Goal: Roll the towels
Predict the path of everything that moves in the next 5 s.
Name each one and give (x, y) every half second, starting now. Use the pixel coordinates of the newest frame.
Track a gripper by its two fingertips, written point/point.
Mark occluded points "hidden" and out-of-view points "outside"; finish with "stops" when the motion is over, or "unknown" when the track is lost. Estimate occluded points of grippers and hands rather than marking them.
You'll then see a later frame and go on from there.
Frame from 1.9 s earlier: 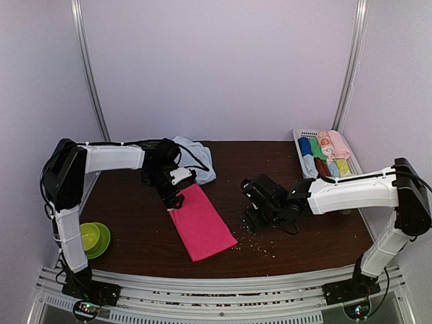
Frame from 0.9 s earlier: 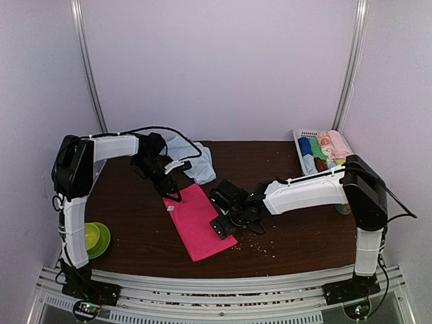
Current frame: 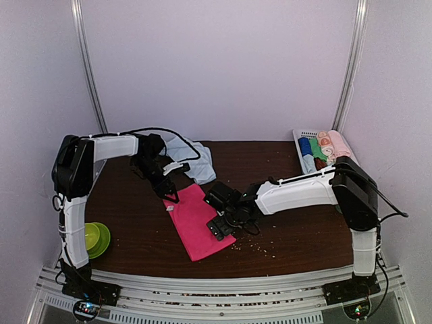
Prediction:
robot's left gripper: (173, 194)/(178, 202) (174, 200)/(176, 204) (172, 201)/(173, 202) (170, 193)/(171, 195) (163, 187)/(168, 195) (166, 192)/(169, 199) (167, 195)/(170, 199) (167, 196)/(169, 200) (166, 199)/(166, 200) (162, 195)/(163, 197) (154, 184)/(161, 196)

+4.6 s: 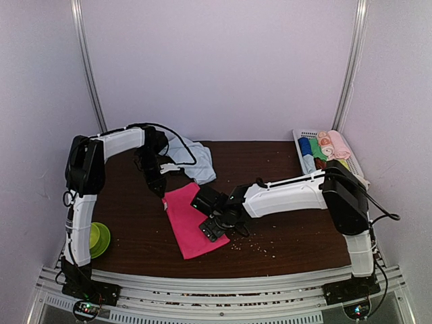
robot's left gripper: (161, 194)/(162, 198) (153, 182)/(161, 195) (152, 192)/(160, 207) (164, 191)/(173, 207) (150, 172)/(163, 190) (147, 194)/(152, 223) (166, 231)/(161, 259) (171, 238)/(165, 260) (169, 246)/(166, 257) (166, 243)/(162, 261) (163, 242)/(161, 260)
robot's right gripper: (209, 232)/(229, 213) (210, 232)/(230, 214) (210, 244)/(231, 224) (227, 217)/(252, 202) (224, 229)/(243, 207) (213, 252)/(226, 224) (208, 261)/(220, 232) (206, 269)/(212, 241) (202, 265)/(204, 250) (203, 262)/(203, 257) (199, 261)/(199, 261)

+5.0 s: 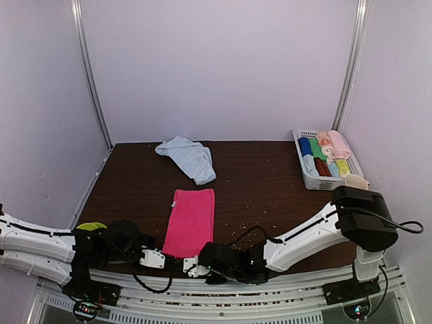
bright pink towel: (190, 225) (190, 225) (190, 224) (192, 220) (192, 220) (191, 220) (191, 220) (192, 219) (197, 219) (210, 218) (217, 218)
robot's left gripper: (164, 242)/(161, 260) (160, 237)/(160, 261) (162, 238)/(163, 261) (164, 235)/(164, 259) (167, 235)/(165, 259) (173, 227)/(172, 245) (181, 222)/(181, 228) (182, 232)/(182, 232) (186, 236)/(186, 237) (208, 234)/(208, 234) (211, 235)/(211, 235)
robot's right gripper: (200, 261)/(200, 261) (195, 260)/(195, 260) (196, 260)/(196, 260) (205, 237)/(205, 237) (200, 239)/(200, 239) (202, 237)/(202, 237) (202, 236)/(202, 236) (203, 235)/(203, 235) (204, 235)/(204, 235) (225, 236)/(225, 236) (231, 230)/(240, 222)

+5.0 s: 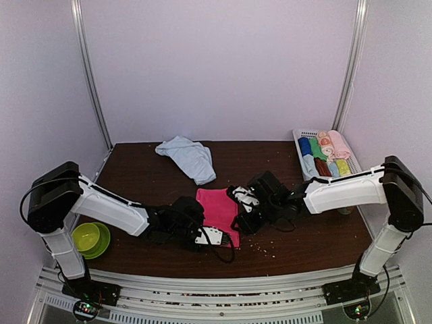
robot's left gripper: (211, 235)/(211, 235) (208, 232)/(207, 232) (207, 232)/(207, 232) (206, 232)/(206, 233) (203, 224)/(203, 237) (192, 201)/(195, 231) (193, 218)/(192, 244) (198, 218)/(197, 238) (200, 225)/(200, 232) (204, 233)/(204, 234) (203, 231)/(203, 232)
robot's right gripper: (231, 228)/(241, 219) (232, 245)/(243, 221) (223, 254)/(229, 230) (223, 245)/(225, 236) (223, 241)/(224, 239) (224, 239)/(224, 238) (224, 235)/(225, 233) (224, 231)/(224, 230) (225, 232)/(225, 231) (232, 230)/(241, 215) (233, 237)/(240, 216)

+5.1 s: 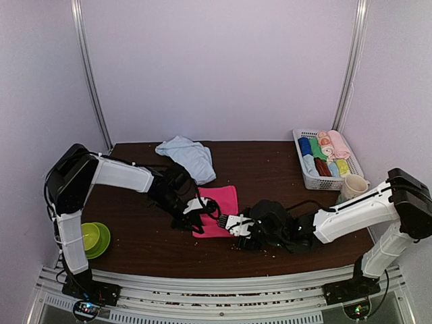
robot's left gripper: (203, 231)/(202, 232) (202, 230)/(202, 230) (202, 229)/(202, 230) (202, 229)/(202, 230) (202, 228)/(201, 231) (193, 204)/(191, 222) (184, 203)/(183, 230) (188, 201)/(187, 227) (197, 215)/(194, 237) (202, 212)/(200, 233) (203, 217)/(202, 224)
robot's right gripper: (231, 238)/(237, 217) (225, 244)/(228, 224) (221, 244)/(223, 229) (222, 239)/(225, 226) (223, 231)/(223, 229) (222, 231)/(222, 229) (223, 228)/(224, 226) stops

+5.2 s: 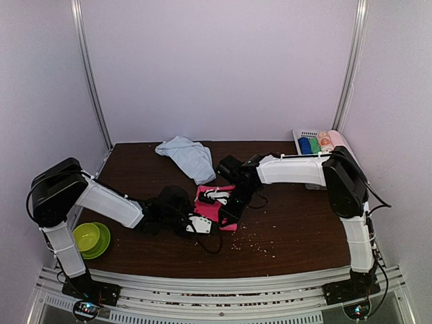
bright pink towel: (215, 209) (216, 209) (216, 208) (216, 207) (215, 207) (215, 207) (215, 207) (215, 207) (217, 208) (217, 216) (217, 221)
robot's left gripper: (203, 219)/(202, 222) (204, 222)/(204, 224) (204, 220)/(204, 221) (204, 218)/(204, 219) (204, 217)/(204, 217) (203, 217)/(203, 217) (203, 217)/(203, 218) (190, 199)/(191, 211) (181, 192)/(183, 212) (188, 203)/(187, 228) (196, 205)/(194, 231)
robot's right gripper: (222, 226)/(223, 224) (237, 221)/(246, 207) (249, 214)/(259, 199) (231, 225)/(237, 204) (220, 231)/(222, 208) (218, 225)/(219, 209) (219, 219)/(220, 215) (221, 219)/(222, 214) (223, 220)/(223, 216) (220, 224)/(221, 220) (222, 232)/(223, 229)

